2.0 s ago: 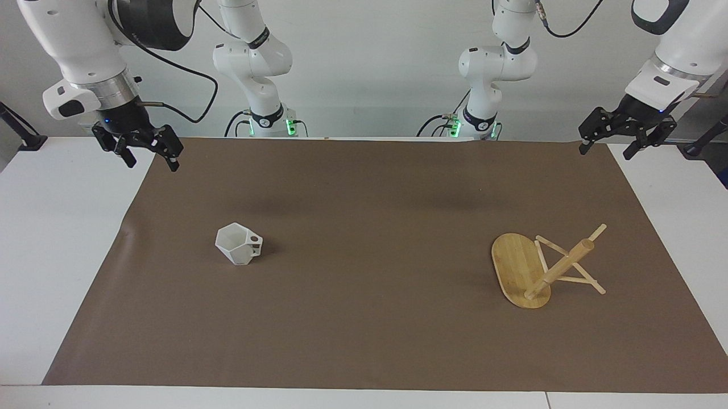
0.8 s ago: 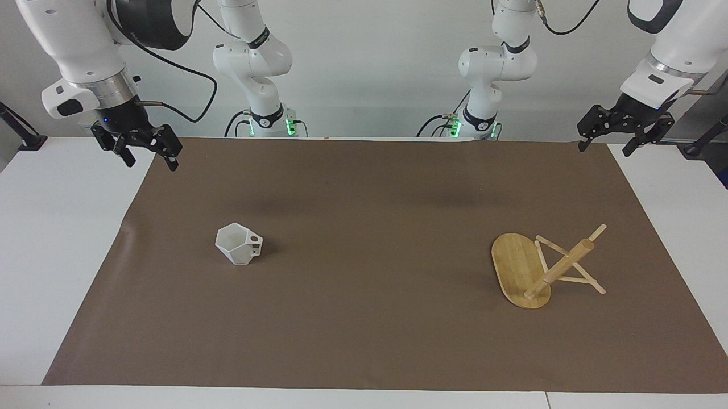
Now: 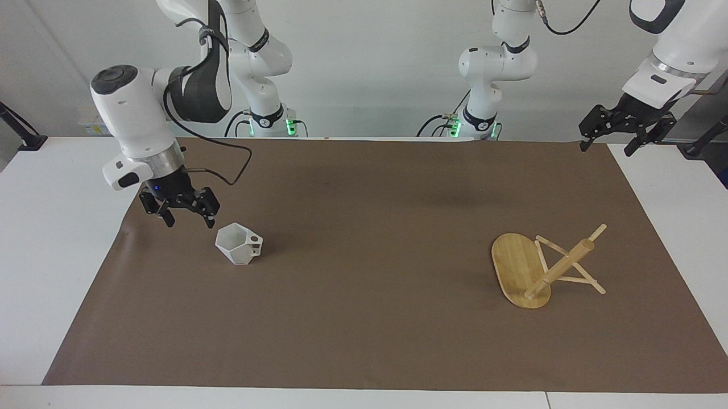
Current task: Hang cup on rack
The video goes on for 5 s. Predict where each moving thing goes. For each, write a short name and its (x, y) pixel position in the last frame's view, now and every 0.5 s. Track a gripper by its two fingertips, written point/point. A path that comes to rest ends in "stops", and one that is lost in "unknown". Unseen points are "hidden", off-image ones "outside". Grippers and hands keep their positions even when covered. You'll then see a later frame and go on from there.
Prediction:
white hexagonal cup: (239, 244) (239, 244) (239, 244) (239, 244) (239, 244) (240, 245) (243, 245) (263, 247) (303, 229) (357, 207) (405, 194)
robot's left gripper: (586, 148)/(628, 152) (586, 148)/(628, 152) (586, 148)/(628, 152) (586, 148)/(628, 152) (586, 148)/(628, 152) (586, 148)/(628, 152) (586, 148)/(628, 151) (587, 148)/(629, 151) (589, 148)/(631, 151) (576, 145)/(618, 154) (537, 147)/(573, 170)
robot's right gripper: (173, 223)/(210, 224) (193, 252)/(227, 253) (200, 247)/(234, 248) (203, 243)/(236, 244) (206, 244)/(234, 245) (218, 246)/(224, 246) (221, 246)/(222, 246) (244, 247)/(245, 247) (281, 233)/(282, 232) (335, 215)/(336, 215) (387, 201)/(388, 201)

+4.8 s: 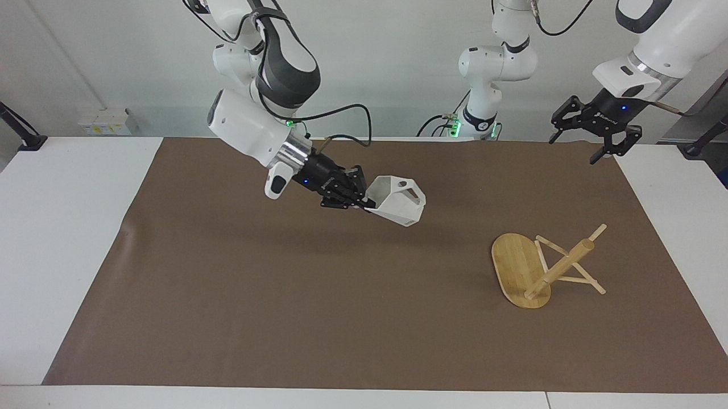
white hexagonal cup: (396, 200) (420, 184) (432, 171) (432, 160) stops
robot's left gripper: (552, 142)/(591, 161) (514, 148)/(546, 175) (492, 153)/(513, 184) (472, 162)/(487, 194) (447, 156)/(459, 188) (437, 150)/(448, 183) (439, 153)/(453, 185) (431, 153)/(445, 184) (432, 159)/(442, 182) stops
robot's right gripper: (373, 208)/(374, 207) (402, 191)/(403, 190) (409, 185)/(410, 184) (409, 173)/(410, 172) (410, 167)/(411, 166) (409, 169)/(411, 168) (410, 169)/(411, 168) (409, 169)/(411, 168) (410, 169)/(411, 168) (407, 171)/(416, 163) (394, 175)/(419, 153)

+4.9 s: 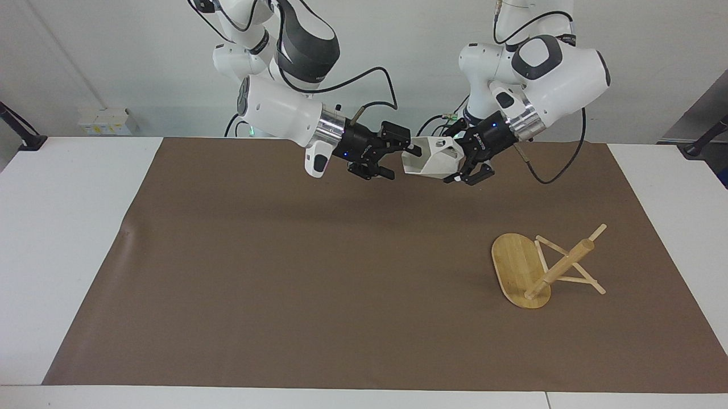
white hexagonal cup: (433, 157) (445, 174) (456, 191) (462, 208) (469, 219) (483, 225) (498, 234) (509, 241) (523, 246) (530, 251) (537, 254)
robot's left gripper: (433, 160)/(444, 182) (440, 166)/(453, 189) (453, 184)/(472, 204) (455, 198)/(476, 215) (463, 208)/(486, 221) (473, 212)/(498, 224) (485, 222)/(510, 232) (494, 228)/(520, 237) (505, 233)/(531, 241) (510, 239)/(536, 245) (514, 242)/(539, 246)
robot's right gripper: (395, 175)/(419, 154) (370, 182)/(398, 160) (296, 195)/(331, 180) (204, 201)/(244, 198) (150, 193)/(189, 195) (142, 169)/(180, 171) (141, 148)/(179, 150) stops

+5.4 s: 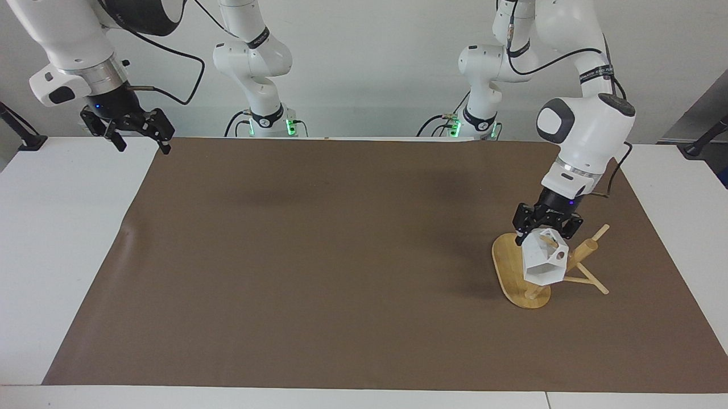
robot's left gripper: (520, 245)/(545, 249) (518, 244)/(547, 248) (519, 231)/(554, 239) (539, 179)/(580, 187) (551, 153)/(594, 161) (550, 153)/(593, 161) (551, 154)/(594, 162) (552, 157)/(595, 165) (555, 157)/(599, 164) stops

